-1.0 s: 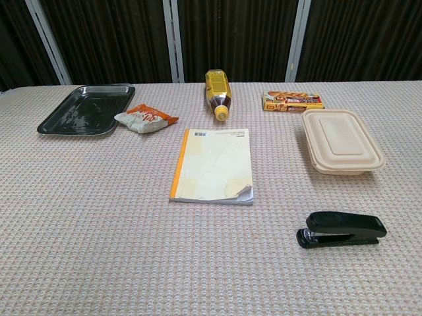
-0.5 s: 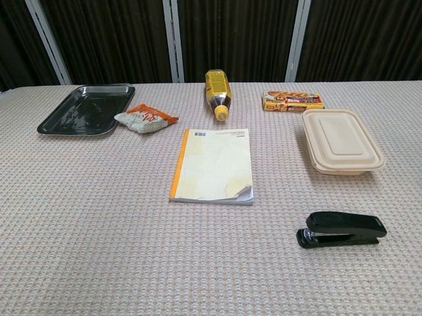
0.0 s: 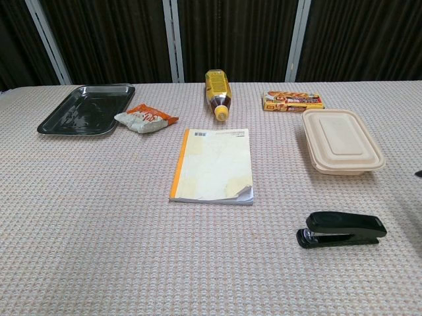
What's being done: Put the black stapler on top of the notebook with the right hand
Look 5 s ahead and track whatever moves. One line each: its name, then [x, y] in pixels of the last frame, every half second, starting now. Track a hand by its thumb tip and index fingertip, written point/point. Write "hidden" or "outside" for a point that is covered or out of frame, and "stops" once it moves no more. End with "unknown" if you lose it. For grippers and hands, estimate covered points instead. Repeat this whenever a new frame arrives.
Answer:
black stapler: [341, 229] [341, 229] [341, 229] [343, 234] [334, 222] [292, 205] [248, 180] [226, 170] [209, 163] [206, 162] [215, 163]
right robot hand: [421, 240]/[415, 174] [380, 247]/[351, 190] [351, 246]/[330, 209] [340, 242]/[332, 219] [330, 231]/[324, 211] [288, 214]/[281, 194] [246, 190]/[238, 169] [223, 178]/[215, 159] [206, 171]/[198, 152] [204, 169]/[197, 151] [212, 169]/[205, 152]

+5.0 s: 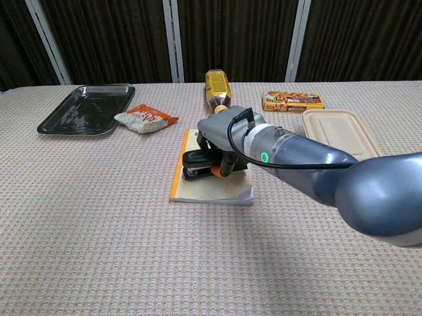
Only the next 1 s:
right robot hand: [212, 169]/[205, 152] [213, 174]/[206, 157] [212, 177]/[194, 153]

